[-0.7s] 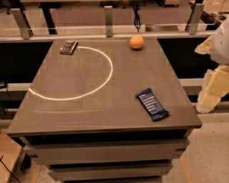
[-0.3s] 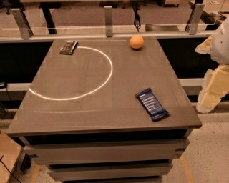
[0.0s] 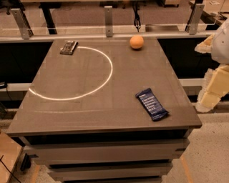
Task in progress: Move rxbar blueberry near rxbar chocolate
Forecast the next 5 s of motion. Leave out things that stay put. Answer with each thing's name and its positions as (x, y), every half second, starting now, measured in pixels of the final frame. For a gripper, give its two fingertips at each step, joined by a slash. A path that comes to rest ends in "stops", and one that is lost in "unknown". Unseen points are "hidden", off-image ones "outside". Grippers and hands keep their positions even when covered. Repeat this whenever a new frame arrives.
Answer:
robot gripper: (201, 108)/(196, 49) (191, 108)/(187, 51) (184, 108)/(182, 54) (175, 109)/(174, 58) (160, 112)/(162, 66) (151, 118)/(155, 74) (148, 121)/(154, 80) (149, 121)/(155, 86) (150, 115)/(154, 91) (151, 110)/(153, 95) (151, 109)/(153, 96)

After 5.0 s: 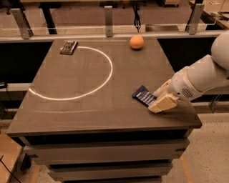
blue rxbar blueberry bar: (151, 100) (150, 80) (149, 64) (149, 51) (137, 40) (116, 36) (103, 34) (96, 35) (91, 37) (84, 40) (81, 44)
robot gripper: (151, 109)/(153, 96) (152, 89)/(153, 75) (151, 73)/(153, 59) (151, 60)/(152, 45) (138, 51)/(141, 37) (116, 45)/(120, 33) (103, 43)/(107, 33) (95, 43)/(100, 34) (91, 44)/(95, 36) (83, 46)/(87, 39) (80, 50)/(84, 43)

